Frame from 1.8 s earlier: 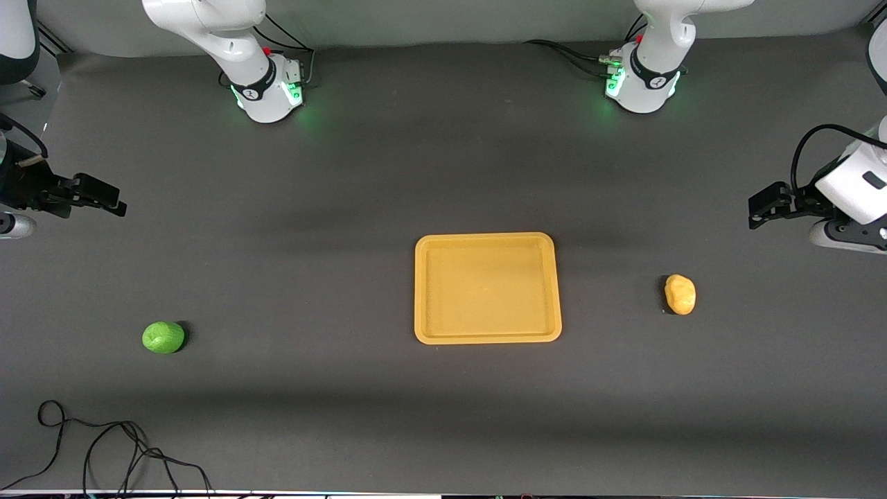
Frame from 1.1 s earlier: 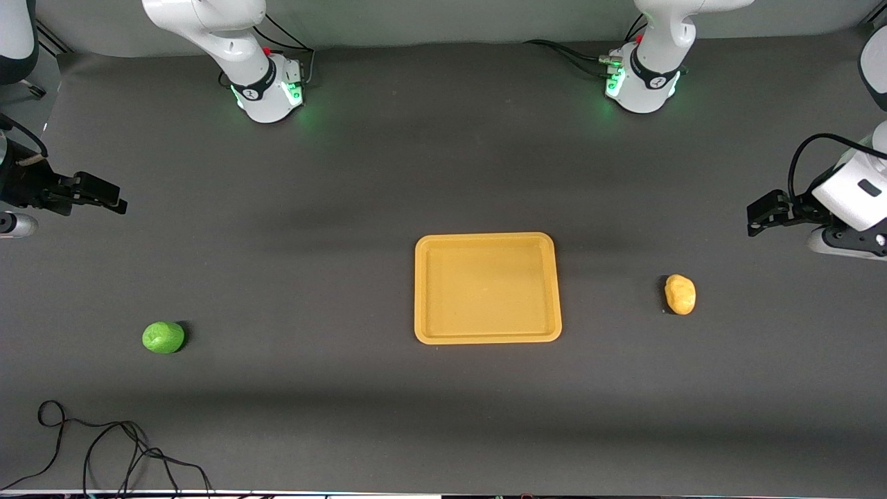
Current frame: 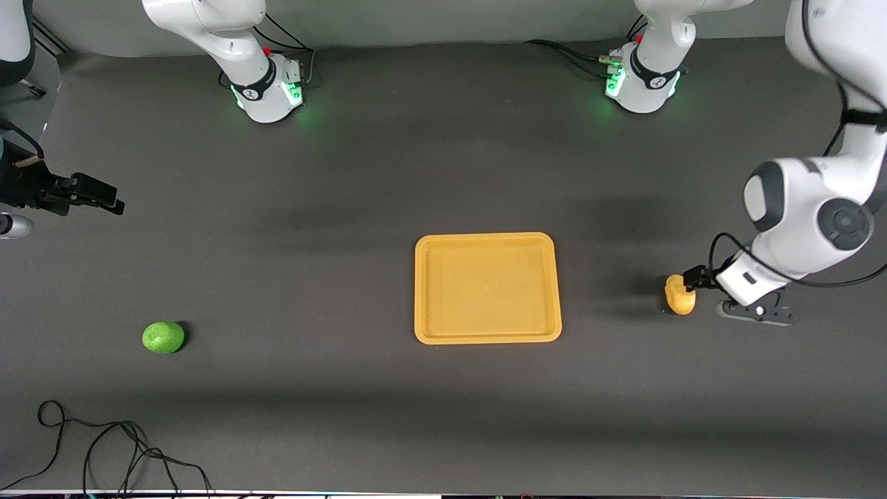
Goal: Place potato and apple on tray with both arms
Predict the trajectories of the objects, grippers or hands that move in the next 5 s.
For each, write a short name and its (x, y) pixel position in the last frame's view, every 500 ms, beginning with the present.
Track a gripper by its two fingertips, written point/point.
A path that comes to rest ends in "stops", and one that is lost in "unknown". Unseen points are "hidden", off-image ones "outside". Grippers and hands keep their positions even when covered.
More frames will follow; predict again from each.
yellow potato: (679, 294) (679, 294) (669, 292) (593, 282) (536, 276) stops
green apple: (164, 337) (164, 337) (164, 337) (164, 337) (164, 337) (164, 337) (164, 337) (152, 330) (105, 302) (57, 274) (116, 248)
robot's left gripper: (690, 287)/(732, 293) (668, 296)/(702, 298) (668, 297)/(691, 297) (568, 289)/(592, 286) (533, 280)/(557, 278) (532, 284)/(555, 281) (524, 284)/(556, 280) (538, 295)/(577, 288) (632, 262)/(681, 259) (724, 234)/(779, 239) (756, 216)/(815, 225)
robot's right gripper: (70, 210)/(120, 210) (42, 230)/(92, 228) (7, 261)/(60, 257) outside/(48, 282) (43, 301)/(89, 298) (99, 335)/(138, 333) (133, 339)/(168, 340) (149, 336)/(180, 338) (133, 341)/(162, 341) (41, 300)/(79, 295) (80, 244)/(121, 241)

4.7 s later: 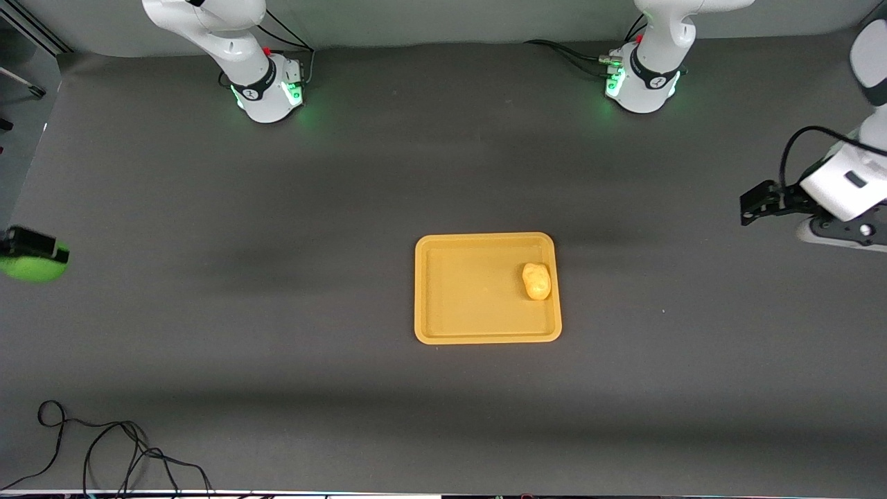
green apple: (35, 261) (191, 237) (343, 219) (457, 226) (479, 263) (480, 282) stops
robot's left gripper: (746, 220)/(803, 227) (755, 215)/(814, 224) (755, 216)/(813, 225) (756, 216)/(814, 225) (756, 216)/(814, 225) (758, 217)/(815, 225) (758, 217)/(816, 225) stops
robot's right gripper: (28, 262)/(67, 257) (156, 234)/(197, 233) (337, 216)/(378, 223) (440, 230)/(477, 235) (460, 270)/(493, 274) (463, 283)/(493, 287) (461, 285)/(497, 289) (444, 251)/(487, 259) (322, 220)/(373, 233) (154, 218)/(208, 224) (67, 221)/(115, 223)

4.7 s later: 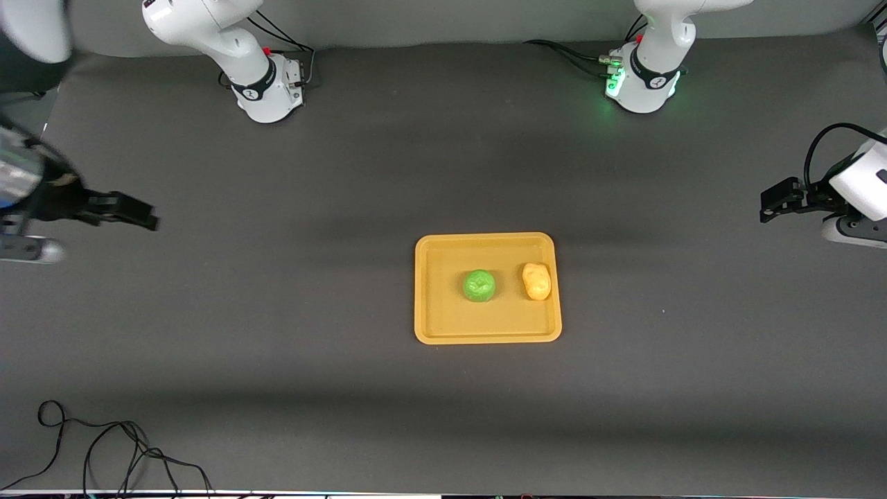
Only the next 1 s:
robot's right gripper: (108, 220)/(160, 225) (60, 220)/(108, 223) (59, 216)/(109, 219)

